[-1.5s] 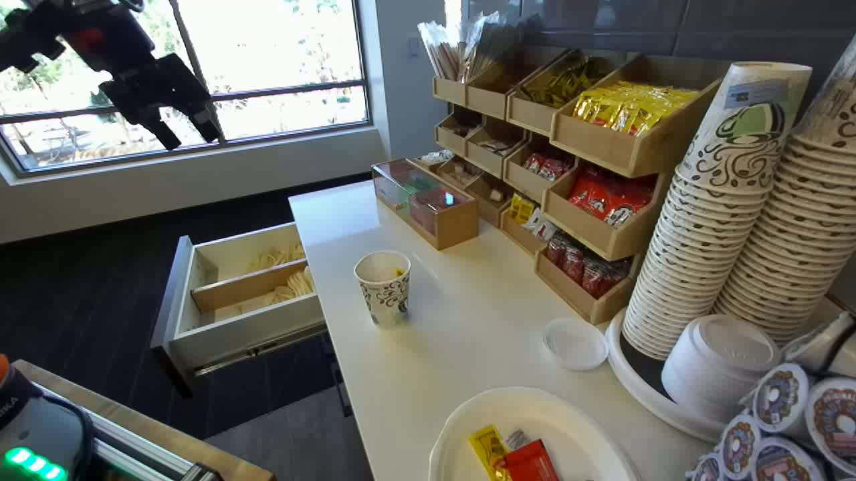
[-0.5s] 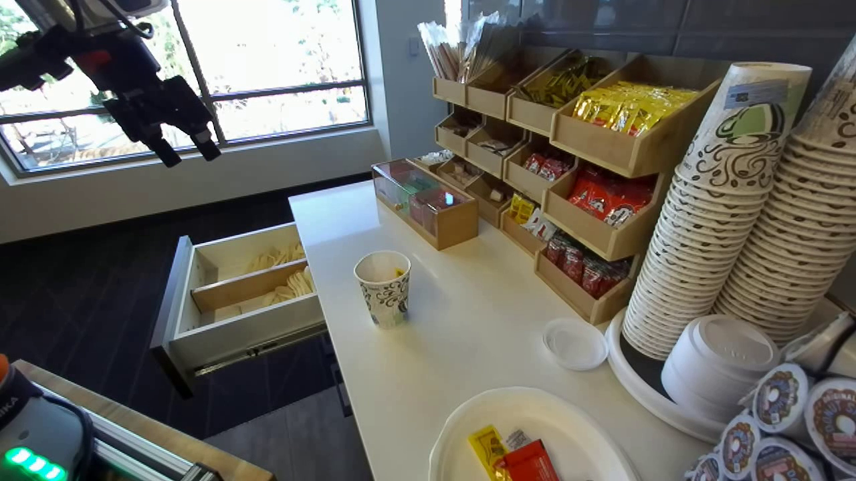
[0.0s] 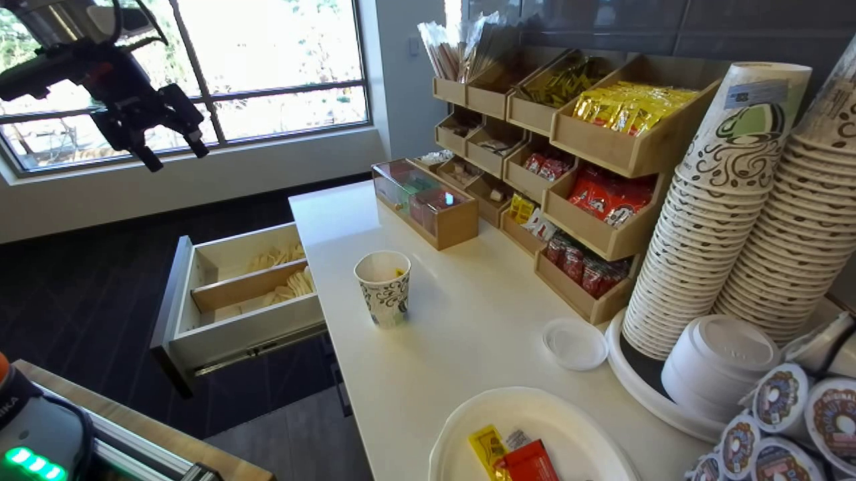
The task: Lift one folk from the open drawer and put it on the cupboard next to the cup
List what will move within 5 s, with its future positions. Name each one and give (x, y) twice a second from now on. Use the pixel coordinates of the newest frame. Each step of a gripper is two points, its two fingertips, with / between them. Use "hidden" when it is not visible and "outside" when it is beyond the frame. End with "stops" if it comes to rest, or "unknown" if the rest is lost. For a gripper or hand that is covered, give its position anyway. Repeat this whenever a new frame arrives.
gripper: (208, 156)/(165, 169) (218, 187)/(174, 202) (222, 227)/(179, 239) (237, 229)/(197, 238) (256, 237)/(220, 244) (277, 239)/(244, 248) (278, 239)/(246, 248) (281, 238)/(249, 246) (283, 245)/(256, 251) (285, 251)/(267, 255) (286, 254)/(273, 257)

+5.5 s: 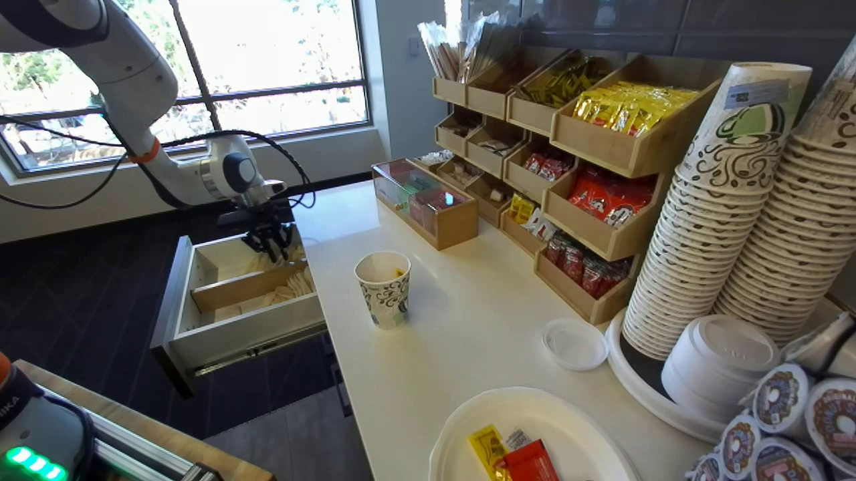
white plastic fork: (278, 261) (279, 259) (274, 255) (267, 249) (258, 232) (254, 206) (284, 195) (320, 202) (339, 215) (358, 228) (377, 234)
gripper: (288, 256)/(277, 258) (285, 257)/(281, 258) (284, 257)/(280, 258) (270, 248)/(266, 248) (258, 235)/(253, 234) (249, 208)/(244, 207) (286, 197)/(281, 196) (317, 206)/(313, 204) (340, 231)/(337, 229) (362, 240)/(360, 239) (364, 239)/(362, 237)

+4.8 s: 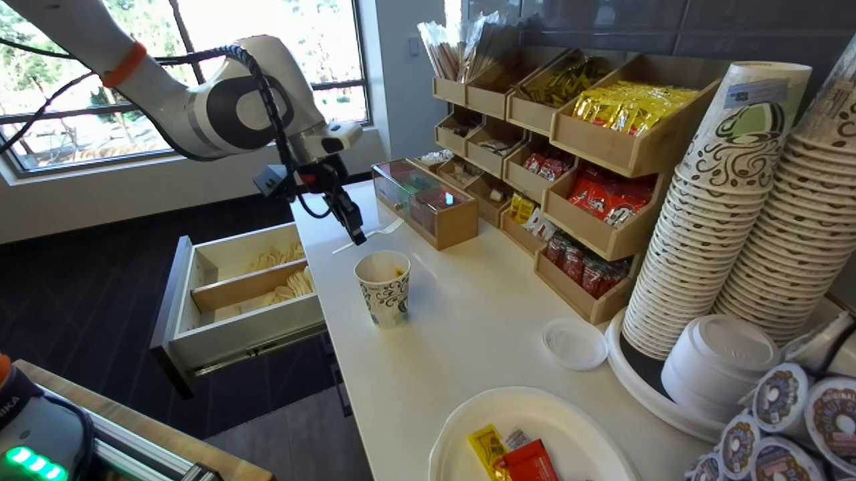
white plastic fork: (369, 237) (391, 233) (430, 255) (447, 269) (446, 275) (446, 281) stops
patterned paper cup: (384, 287) (384, 288) (395, 294) (437, 315) stops
gripper: (362, 241)/(360, 239) (382, 236)/(380, 234) (421, 262)/(418, 259) (438, 273)/(435, 270) (440, 282)/(437, 279) (445, 284)/(439, 277) (444, 264)/(427, 245) (443, 239)/(415, 215) (464, 263)/(411, 232) stops

